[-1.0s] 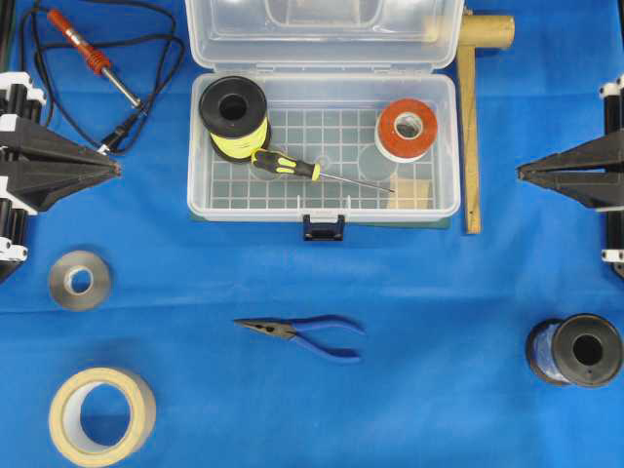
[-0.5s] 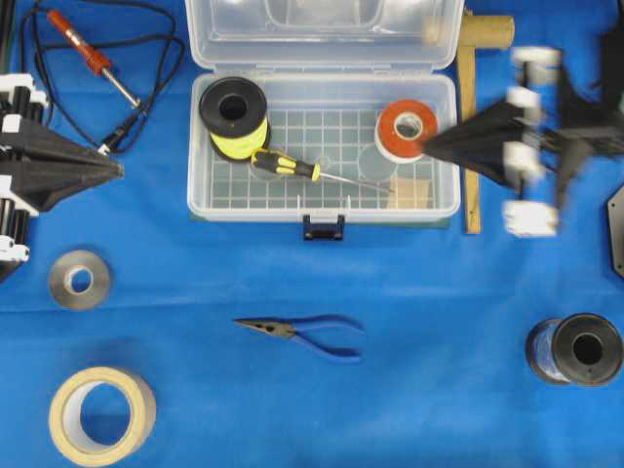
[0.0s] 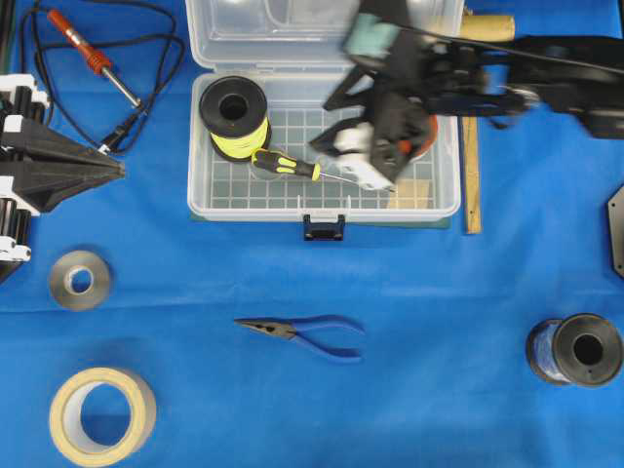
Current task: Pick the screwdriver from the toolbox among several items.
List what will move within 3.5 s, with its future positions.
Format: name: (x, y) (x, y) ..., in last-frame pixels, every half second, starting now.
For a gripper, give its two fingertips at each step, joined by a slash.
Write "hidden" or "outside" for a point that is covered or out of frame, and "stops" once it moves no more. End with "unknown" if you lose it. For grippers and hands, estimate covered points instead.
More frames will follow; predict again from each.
yellow and black screwdriver: (317, 173) (317, 173) (318, 170) (333, 159) (326, 225) (315, 278) (311, 288) (306, 298)
robot's right gripper: (310, 149)/(333, 105) (284, 172)/(311, 132) (285, 178)/(304, 149) (295, 157)/(308, 138) (296, 236)/(307, 213) (268, 303)/(277, 280) (269, 304)/(278, 282) (270, 298)/(289, 244)

